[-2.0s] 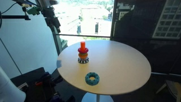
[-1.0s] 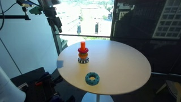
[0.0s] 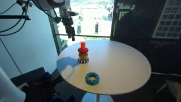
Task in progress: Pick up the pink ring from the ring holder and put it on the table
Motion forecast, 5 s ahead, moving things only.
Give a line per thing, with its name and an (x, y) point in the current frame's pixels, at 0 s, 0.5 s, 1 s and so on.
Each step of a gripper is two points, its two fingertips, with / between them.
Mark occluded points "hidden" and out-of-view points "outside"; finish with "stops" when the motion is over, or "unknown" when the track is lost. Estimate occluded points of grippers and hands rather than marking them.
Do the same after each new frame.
gripper: (73, 41)/(70, 39) (77, 47)/(74, 44) (77, 48)/(75, 45) (78, 50)/(75, 46) (79, 51)/(76, 47) (79, 51)/(77, 47) (80, 52)/(78, 47) (81, 52)/(78, 48) (82, 52)/(79, 48) stops

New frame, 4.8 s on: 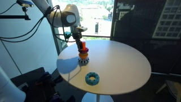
pink ring: (84, 50) (84, 50) (84, 50) (84, 48) (84, 43) (83, 37) (79, 35) (76, 39) (75, 45) (75, 49) (74, 54)
gripper: (81, 53)/(79, 49) (81, 53)/(79, 50) (81, 53)/(80, 49) (82, 50)/(80, 47) (82, 46)/(80, 43) (81, 40)/(79, 37) (77, 37)/(74, 34) (74, 40)/(71, 37) (73, 48)/(70, 45) (74, 51)/(71, 48) (75, 52)/(72, 49)

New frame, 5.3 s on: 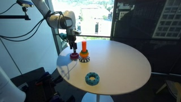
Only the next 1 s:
gripper: (75, 53)/(72, 49) (75, 49)/(72, 46) (76, 41)/(73, 39)

